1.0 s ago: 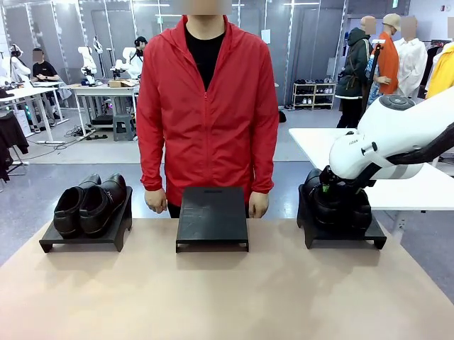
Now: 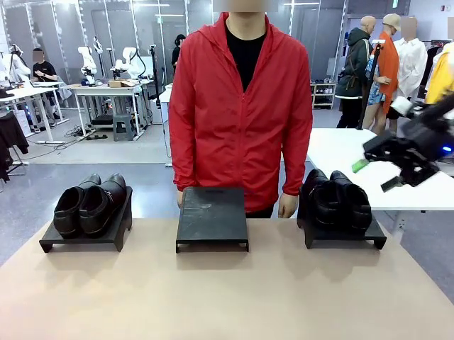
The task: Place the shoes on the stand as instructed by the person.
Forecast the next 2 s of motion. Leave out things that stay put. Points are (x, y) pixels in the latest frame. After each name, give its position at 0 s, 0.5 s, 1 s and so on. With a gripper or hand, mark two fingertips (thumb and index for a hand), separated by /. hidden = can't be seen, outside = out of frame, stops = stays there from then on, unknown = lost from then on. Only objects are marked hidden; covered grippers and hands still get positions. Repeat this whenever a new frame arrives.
hand on the left: (186, 206)/(183, 210) (182, 211)/(178, 215) (173, 214)/(169, 219) (166, 216)/(160, 220) (163, 215)/(157, 220)
hand on the right: (280, 215)/(284, 220) (267, 217)/(272, 222) (257, 217)/(261, 222) (249, 216)/(254, 221) (247, 217)/(252, 222)
robot's right gripper: (379, 188)/(352, 169) (424, 220)/(413, 191) (445, 247)/(452, 219) (449, 243)/(453, 215) (449, 243)/(453, 215)

